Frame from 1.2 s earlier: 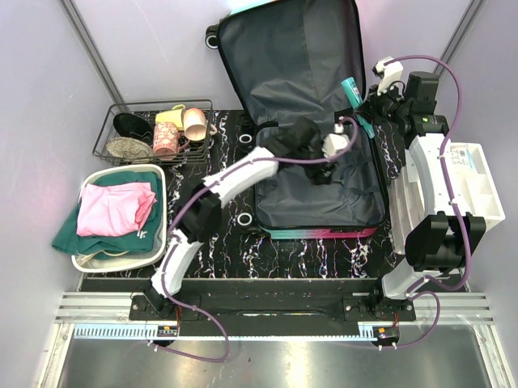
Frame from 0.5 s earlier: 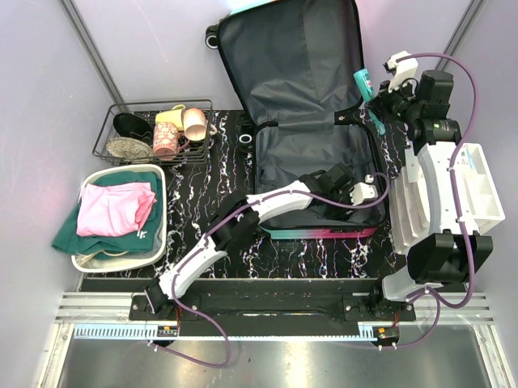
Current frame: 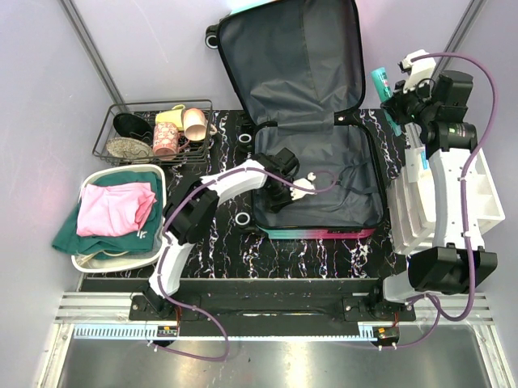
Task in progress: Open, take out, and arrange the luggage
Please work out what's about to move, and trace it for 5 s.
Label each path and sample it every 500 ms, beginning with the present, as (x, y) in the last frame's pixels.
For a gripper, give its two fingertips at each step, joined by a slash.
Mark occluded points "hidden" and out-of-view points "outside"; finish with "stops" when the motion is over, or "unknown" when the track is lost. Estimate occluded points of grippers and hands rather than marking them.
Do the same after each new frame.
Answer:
teal spray bottle: (386, 100) (426, 120) (447, 150) (455, 159) (457, 141) (395, 142) (345, 172) (330, 167) (324, 125) (324, 112) (379, 102)
robot's left gripper: (276, 211)/(276, 212) (271, 166)/(275, 184) (278, 151)/(285, 174) (278, 158)/(285, 182) (282, 149)/(289, 173) (303, 124)/(302, 156) (329, 147)/(317, 178) (323, 159)/(321, 166) (309, 127)/(312, 135) (325, 125)/(327, 131) (311, 118)/(321, 135)
robot's right gripper: (390, 103)/(391, 103) (432, 106)/(434, 105) (454, 153)/(456, 152) (450, 173)/(452, 173) (470, 159)/(472, 159) (400, 143)/(401, 143) (338, 172)/(339, 172) (321, 172)/(334, 164) (344, 119)/(364, 111) (318, 107)/(327, 103) (377, 88)/(384, 87)

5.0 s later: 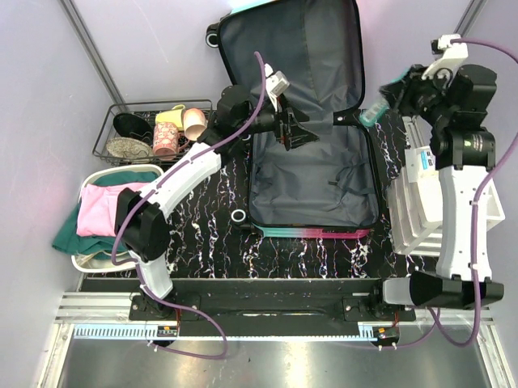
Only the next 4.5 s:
teal spray bottle: (384, 101) hidden hidden hidden hidden hidden (491, 175) hidden (491, 175) (491, 175)
robot's left gripper: (309, 118)/(319, 135) (298, 123)/(309, 141) (297, 120)/(307, 139) (294, 122)/(305, 141) (281, 123)/(293, 142) (275, 123)/(288, 142) (259, 119)/(275, 137) (217, 118)/(237, 128) (212, 127)/(233, 136) (220, 155)/(242, 166)
robot's right gripper: (384, 88)/(391, 88) (484, 144)/(494, 146) (499, 150)/(509, 153) (491, 159)/(501, 161) (484, 162)/(499, 166) (479, 149)/outside (484, 122)/outside (449, 79)/(492, 78) (373, 92)/(407, 85) (332, 171)/(356, 167)

